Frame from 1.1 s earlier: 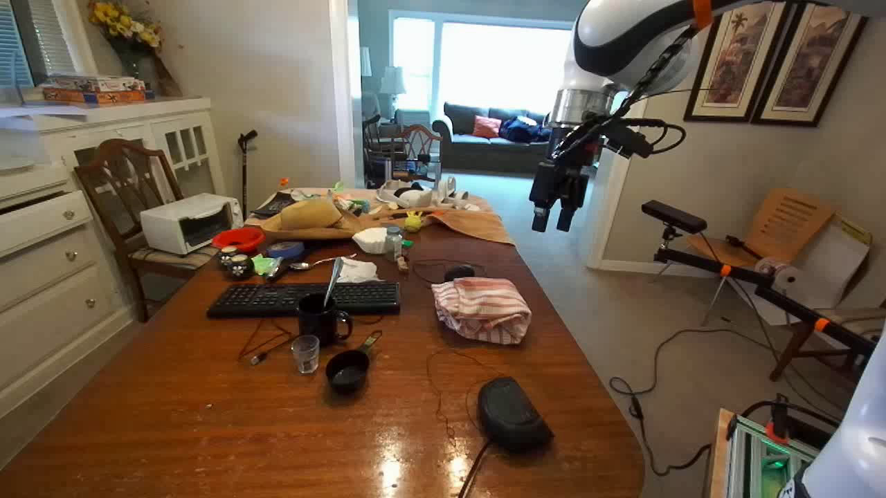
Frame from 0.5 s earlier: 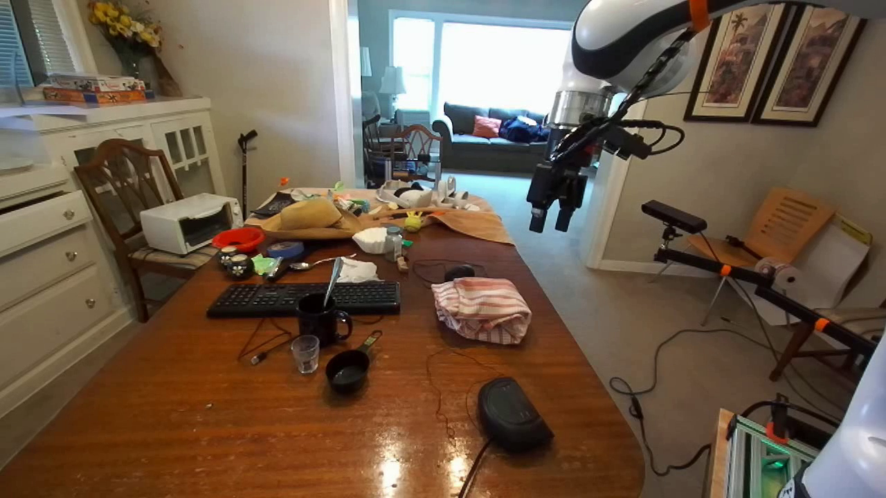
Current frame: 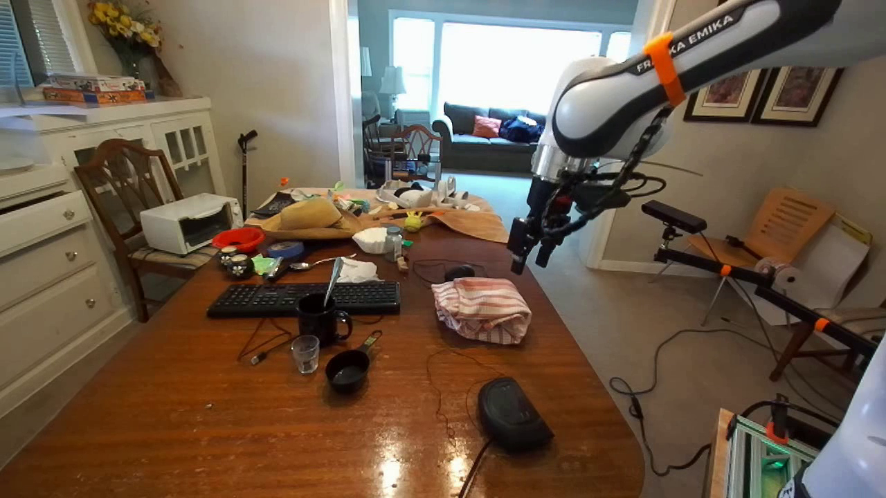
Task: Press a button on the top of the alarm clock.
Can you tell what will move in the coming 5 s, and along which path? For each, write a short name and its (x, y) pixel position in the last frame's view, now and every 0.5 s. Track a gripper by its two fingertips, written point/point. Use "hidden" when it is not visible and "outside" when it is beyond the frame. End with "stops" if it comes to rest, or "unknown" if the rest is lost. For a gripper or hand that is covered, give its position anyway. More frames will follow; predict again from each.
gripper: (541, 265)/(518, 273) (545, 319)/(535, 323) (550, 363)/(550, 363) (549, 363)/(548, 363) (551, 371)/(551, 371) (534, 366)/(534, 366) (541, 393)/(540, 393) (544, 414)/(544, 414) (533, 419)/(533, 419) stops

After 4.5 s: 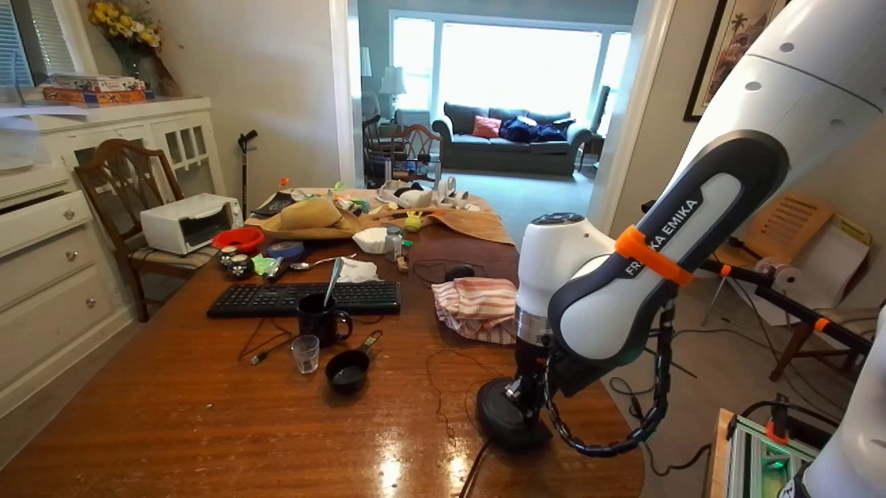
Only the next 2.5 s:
gripper: (531, 422)/(530, 422) (531, 422)/(531, 422) (542, 429)/(541, 430) (546, 412)/(546, 412) (574, 384)/(560, 393) (587, 313)/(564, 336)

